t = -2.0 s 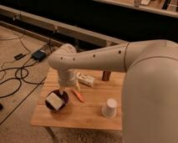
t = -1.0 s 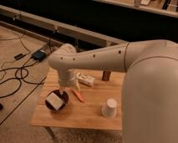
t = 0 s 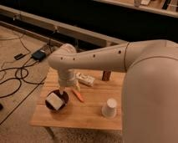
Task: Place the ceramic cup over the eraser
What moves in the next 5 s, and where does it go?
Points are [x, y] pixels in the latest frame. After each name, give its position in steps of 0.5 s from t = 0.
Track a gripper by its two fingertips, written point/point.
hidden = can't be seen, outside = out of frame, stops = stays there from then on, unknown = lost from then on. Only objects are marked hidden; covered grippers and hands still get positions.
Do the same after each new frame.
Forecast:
white ceramic cup: [110, 109] [110, 109] [110, 109] [110, 109] [110, 109] [110, 109] [110, 109] [110, 109] [110, 108] [110, 108] [108, 98]
robot's right gripper: [62, 94]/[80, 92] [62, 94]/[80, 92] [63, 94]/[80, 92] [74, 95]/[91, 94] [84, 97]/[101, 98] [92, 99]/[110, 101] [99, 102]/[116, 105] [103, 105]/[120, 109] [104, 106]/[119, 109] [110, 105]/[114, 106] [110, 95]/[111, 95]

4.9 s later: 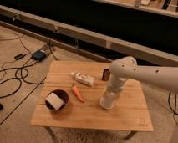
white ceramic cup: [108, 100] [107, 89] [108, 81] [109, 74] [110, 68] [110, 68] [108, 72] [107, 74] [106, 75] stops
robot's right gripper: [110, 97]/[111, 97] [108, 86]/[110, 86] [109, 76]/[111, 76] [112, 69]/[113, 69] [113, 66]/[114, 66] [111, 66]/[113, 66] [108, 70]/[110, 70] [107, 72]/[108, 72] [106, 74]/[108, 74] [102, 75]/[113, 73] [100, 74]/[115, 72]

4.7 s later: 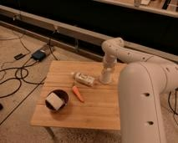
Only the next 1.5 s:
robot's right gripper: [100, 74]/[115, 73] [100, 74]/[115, 72] [100, 72]/[117, 71] [101, 70]/[119, 70]

